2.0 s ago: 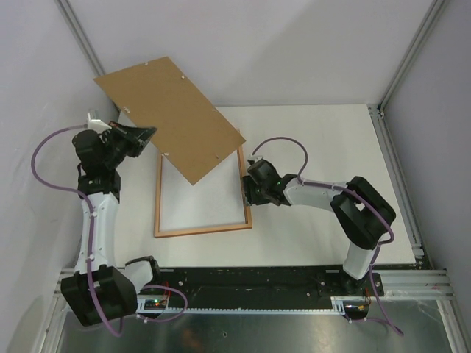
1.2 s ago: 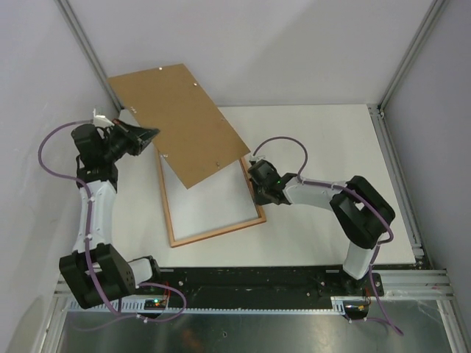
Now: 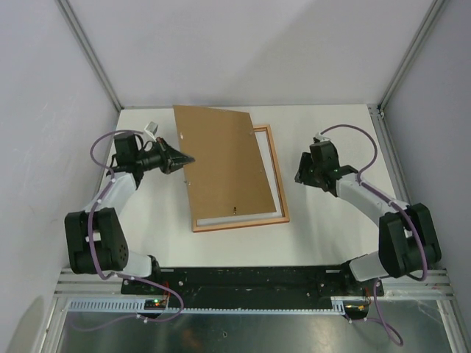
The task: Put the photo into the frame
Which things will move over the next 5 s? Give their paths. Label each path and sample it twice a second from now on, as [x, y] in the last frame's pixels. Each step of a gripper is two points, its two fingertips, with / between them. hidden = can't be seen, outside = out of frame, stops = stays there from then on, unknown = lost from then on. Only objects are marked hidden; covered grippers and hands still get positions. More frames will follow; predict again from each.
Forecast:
brown backing board: [223, 163] [227, 164] [230, 166] [231, 167] [233, 169] [235, 171] [233, 172] [232, 175] [231, 178] stops
robot's left gripper: [194, 159]/[194, 159] [199, 160]/[199, 160] [202, 162]/[202, 162] [204, 164]/[204, 164] [205, 166]/[205, 166] [206, 165]/[206, 165] [206, 171]/[209, 163] [197, 172]/[206, 161] [186, 170]/[198, 160] [188, 176]/[193, 173] [181, 199]/[190, 193]
robot's right gripper: [296, 178]/[306, 180] [291, 183]/[299, 185] [289, 185]/[295, 187] [285, 184]/[291, 186] [283, 182]/[289, 184] [281, 182]/[287, 183] [280, 182]/[286, 182] [279, 182]/[285, 183] [279, 183]/[285, 184] [278, 185]/[284, 185] [276, 186]/[283, 187]

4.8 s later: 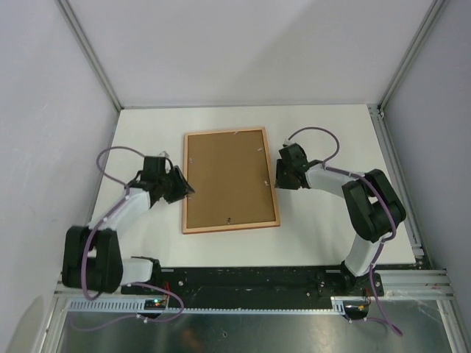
brown backing board: [227, 179] [227, 179] [227, 179] [227, 179] [227, 179] [227, 179] [227, 179] [227, 179] [227, 179] [224, 179] [216, 180]
wooden picture frame: [227, 179] [227, 179] [227, 179] [227, 179] [227, 179] [227, 179] [227, 179] [227, 179] [227, 179] [224, 179] [216, 180]
robot's left gripper: [184, 196]/[193, 191] [181, 203]/[190, 195] [182, 199]/[192, 191] [185, 193]/[194, 186] [186, 191]/[195, 184] [184, 194]/[193, 187] [184, 198]/[194, 190] [188, 197]/[197, 189] [189, 187]/[199, 180] [174, 180]/[184, 172] [173, 168]/[182, 160]
robot's right gripper: [276, 186]/[283, 187] [276, 186]/[283, 187] [276, 186]/[283, 187] [276, 186]/[283, 187] [276, 186]/[283, 187] [276, 186]/[283, 187] [276, 186]/[283, 187] [276, 186]/[283, 187] [275, 187]/[283, 187] [274, 197]/[281, 197] [257, 233]/[264, 232]

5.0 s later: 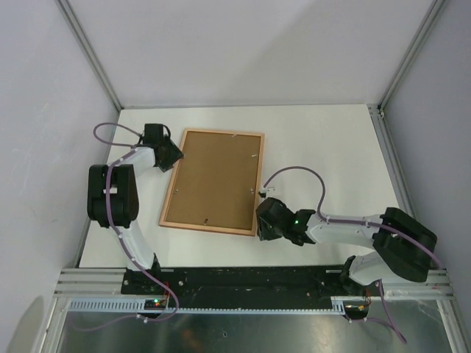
brown backing board: [216, 180] [216, 180] [216, 180] [235, 185] [242, 196] [249, 206] [250, 209] stops
wooden picture frame: [216, 180] [216, 180] [216, 180] [235, 185] [242, 196] [249, 206] [250, 209] stops
robot's left gripper: [173, 166]/[182, 158] [170, 165]/[178, 161] [175, 168]/[179, 167] [192, 183]/[192, 183] [202, 201]/[202, 201] [207, 201]/[207, 201] stops
robot's right gripper: [259, 232]/[265, 231] [277, 203]/[284, 203] [277, 199]/[284, 200] [276, 189]/[282, 190] [269, 177]/[275, 177] [265, 164]/[266, 164] [260, 152]/[260, 152] [262, 153]/[262, 153] [263, 154]/[263, 154] [267, 158]/[267, 158] [267, 158]/[267, 158]

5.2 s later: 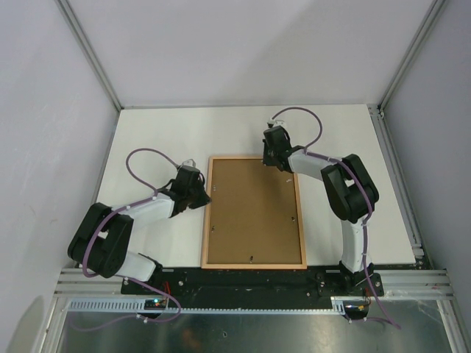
brown backing board: [252, 210] [255, 209] [257, 208] [258, 208] [258, 208] [259, 208] [259, 208] [254, 205] [250, 200] stops
wooden picture frame: [252, 210] [255, 209] [257, 208] [258, 208] [258, 208] [259, 208] [259, 208] [254, 205] [250, 200] stops
robot's right gripper: [267, 159]/[267, 159] [265, 158]/[265, 158] [262, 153]/[262, 153] [264, 156]/[264, 156] [265, 156]/[265, 156] [267, 157]/[267, 157] [278, 159]/[278, 159] [286, 159]/[298, 161] [295, 197]/[313, 199] [287, 205]/[303, 205] [289, 203]/[297, 203]

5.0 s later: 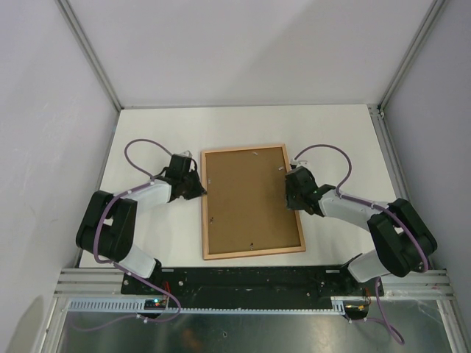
robot's left gripper: [204, 193]/[204, 193] [204, 193]/[204, 193] [200, 196]/[209, 194] [203, 210]/[215, 208] [201, 215]/[213, 214] [197, 222]/[211, 221] [201, 217]/[213, 215] [202, 219]/[212, 217] [205, 218]/[207, 218] [204, 216]/[207, 216] [190, 200]/[203, 195]

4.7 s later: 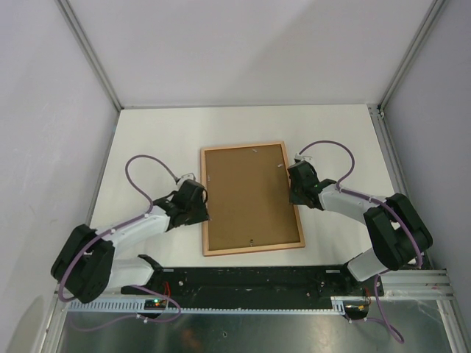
robot's left gripper: [198, 218]/[207, 215] [194, 179]/[210, 176] [198, 179]/[213, 178] [198, 178]/[206, 177] [202, 176]/[202, 176] [192, 177]/[206, 175] [195, 193]/[204, 192] [202, 194]/[204, 194] stops
robot's right gripper: [293, 199]/[295, 199] [292, 199]/[295, 199] [292, 199]/[295, 199] [292, 199]/[295, 199] [291, 199]/[294, 199] [291, 199]/[294, 199] [291, 199]/[293, 200] [291, 200]/[293, 200] [289, 198]/[306, 200] [285, 171]/[302, 174] [282, 162]/[298, 167]

